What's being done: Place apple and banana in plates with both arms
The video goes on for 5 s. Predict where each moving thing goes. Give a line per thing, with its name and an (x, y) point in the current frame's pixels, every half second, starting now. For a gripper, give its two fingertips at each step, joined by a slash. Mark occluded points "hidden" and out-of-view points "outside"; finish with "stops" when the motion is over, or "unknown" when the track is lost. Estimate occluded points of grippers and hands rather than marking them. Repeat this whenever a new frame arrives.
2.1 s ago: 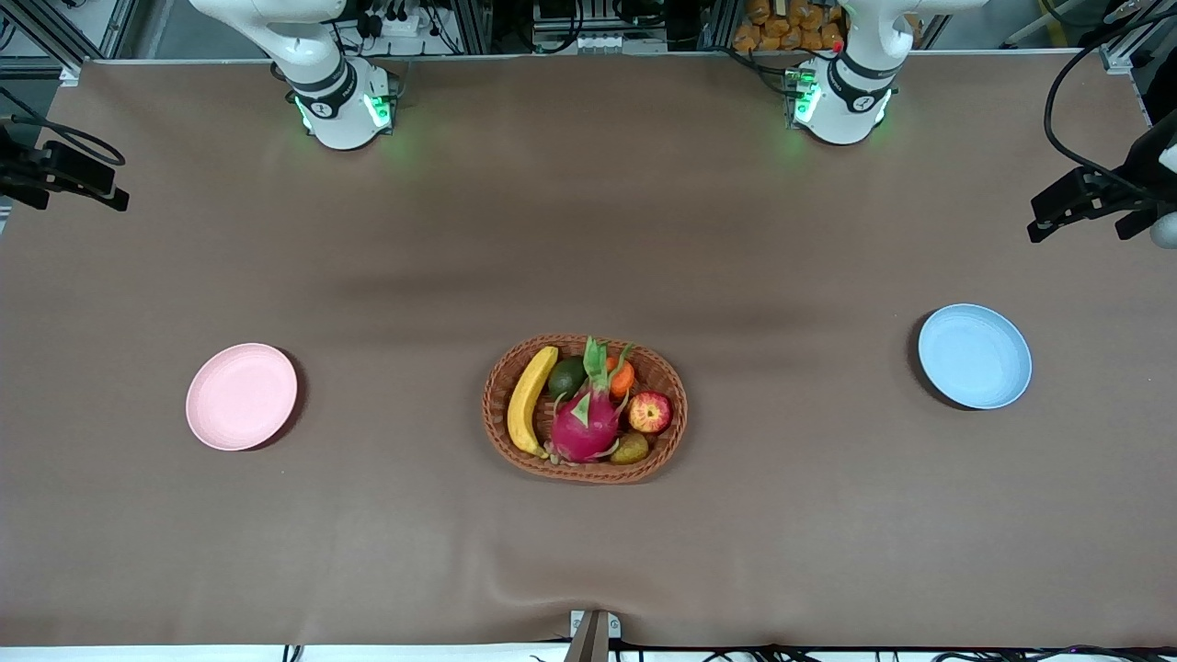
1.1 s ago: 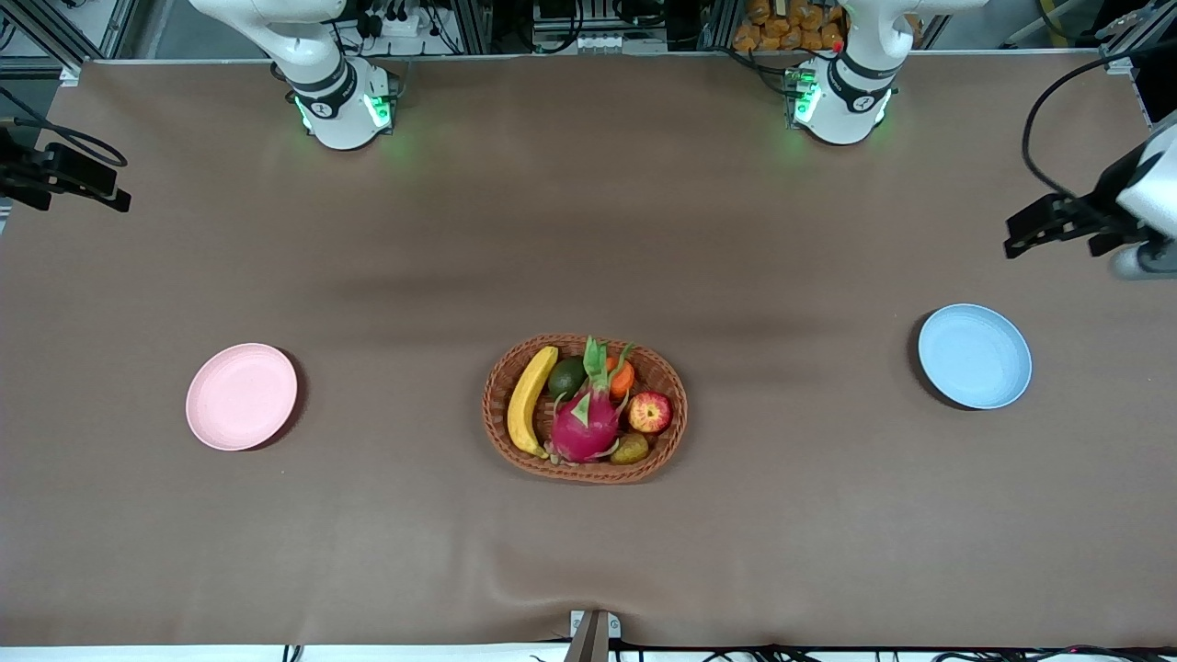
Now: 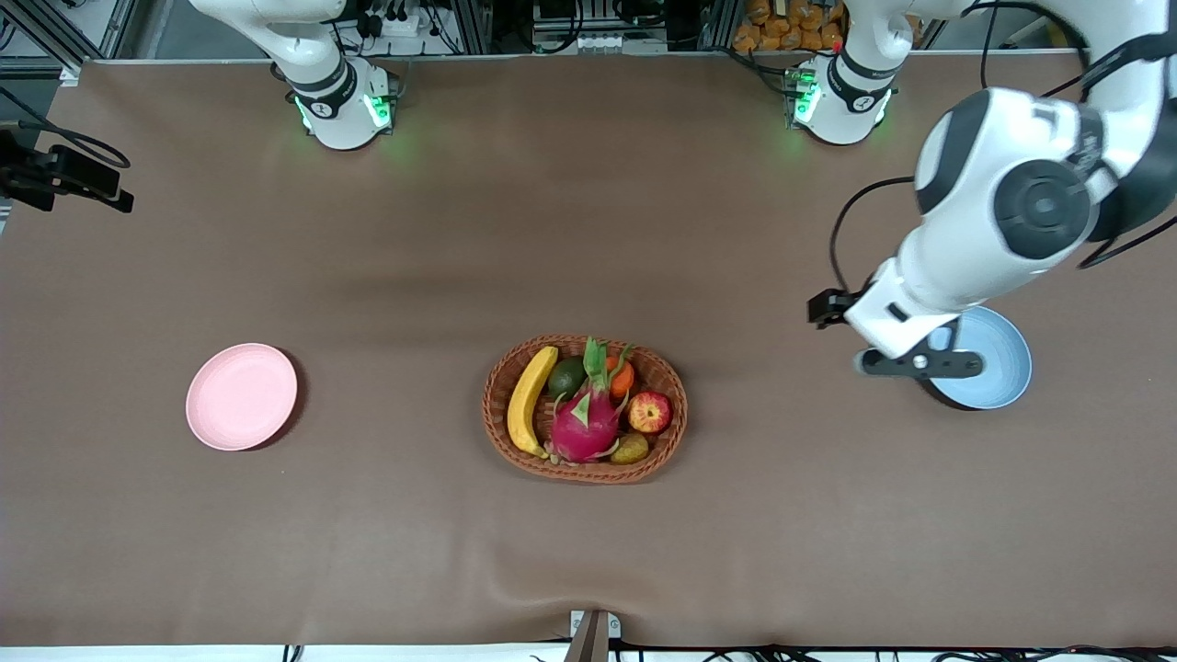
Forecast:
robot's left gripper: (823, 323)/(890, 324) (739, 367)/(800, 374) (670, 384)/(726, 392) (652, 406)/(706, 415) (630, 412)/(682, 422) (628, 411)/(679, 421) (628, 409)/(677, 420) (620, 404)/(670, 415) (627, 407)/(672, 418) stops
robot's right gripper: (55, 204)/(128, 205) (57, 205)/(130, 206) (59, 206)/(132, 207) (60, 206)/(133, 208) (61, 207)/(133, 208) (62, 207)/(134, 208) (64, 208)/(135, 209) (71, 214)/(143, 214) (72, 214)/(143, 214) (73, 214)/(145, 214) (125, 243)/(196, 237)

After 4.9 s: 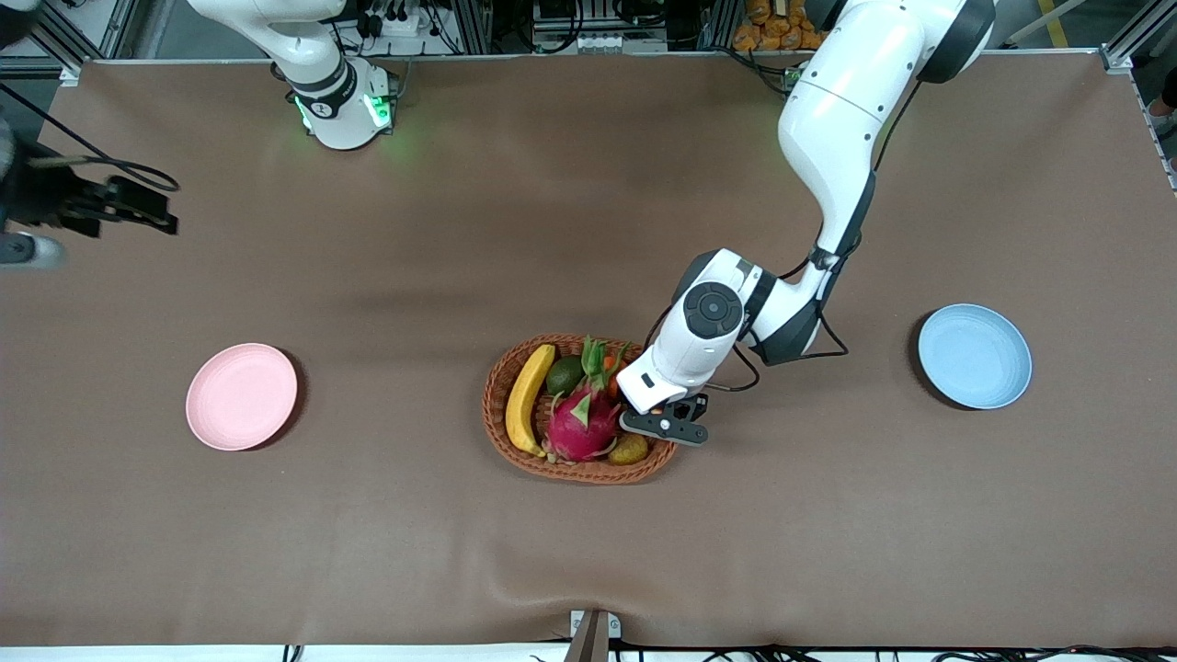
red apple: hidden hidden (785, 383) (837, 375) (912, 365) (987, 354) (988, 353) stops
robot's left gripper: (632, 411)/(668, 419) (646, 401)/(685, 410) (735, 380)/(781, 389) (846, 370)/(891, 384) (932, 353)/(974, 367) (985, 347)/(1024, 360) (983, 346)/(1022, 359) (975, 345)/(1012, 357) (976, 338)/(1026, 356) (1002, 358)/(1062, 380) (1013, 360)/(1079, 383)
robot's right gripper: (100, 229)/(172, 226) (204, 290)/(271, 283) (304, 327)/(366, 323) (374, 357)/(430, 356) (441, 382)/(494, 392) (479, 401)/(526, 416) (504, 395)/(541, 407) stops

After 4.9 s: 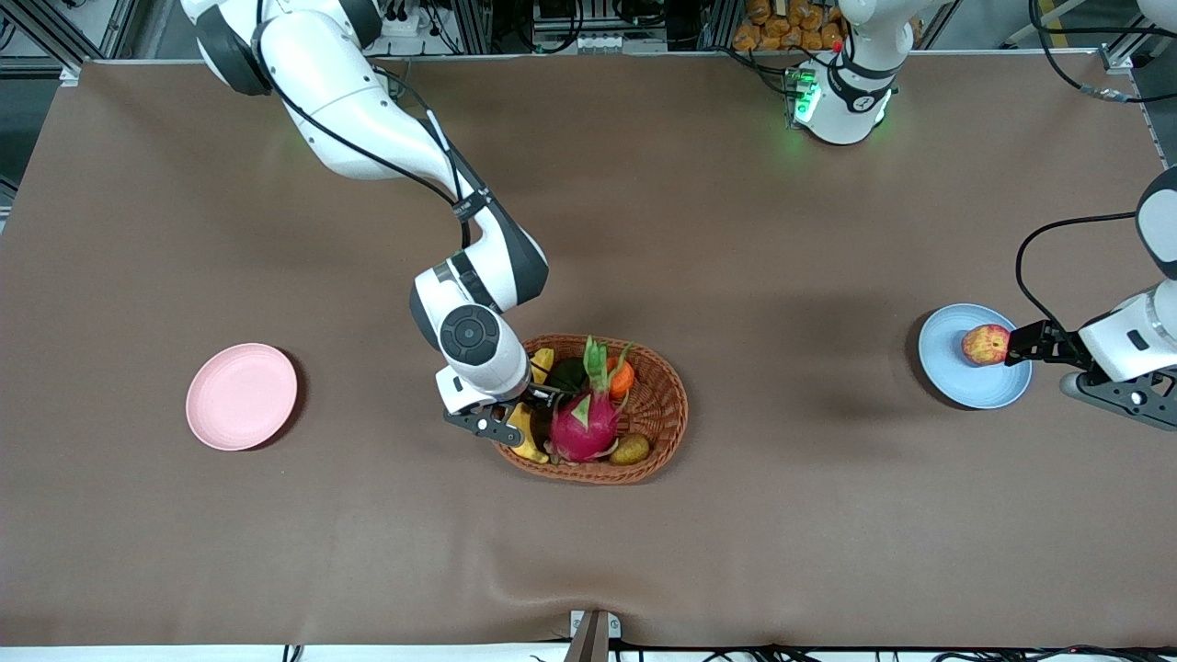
yellow banana: (524, 405) (494, 397) (395, 400) (281, 395) (230, 386) (223, 388) stops
robot's left gripper: (1013, 361)/(1078, 384) (999, 326)/(1072, 347) (1018, 238)/(1096, 259) (1036, 181)/(1118, 196) (1050, 223)/(1136, 228) (1045, 234)/(1129, 235) (1029, 246)/(1111, 246) stops
robot's right gripper: (513, 395)/(534, 403) (484, 384)/(508, 391) (382, 395)/(409, 400) (245, 390)/(270, 393) (212, 377)/(234, 379) (207, 379)/(235, 383) (199, 376)/(248, 379) (178, 345)/(235, 346) (139, 281)/(207, 277) (61, 250)/(131, 253) (47, 239)/(117, 244)

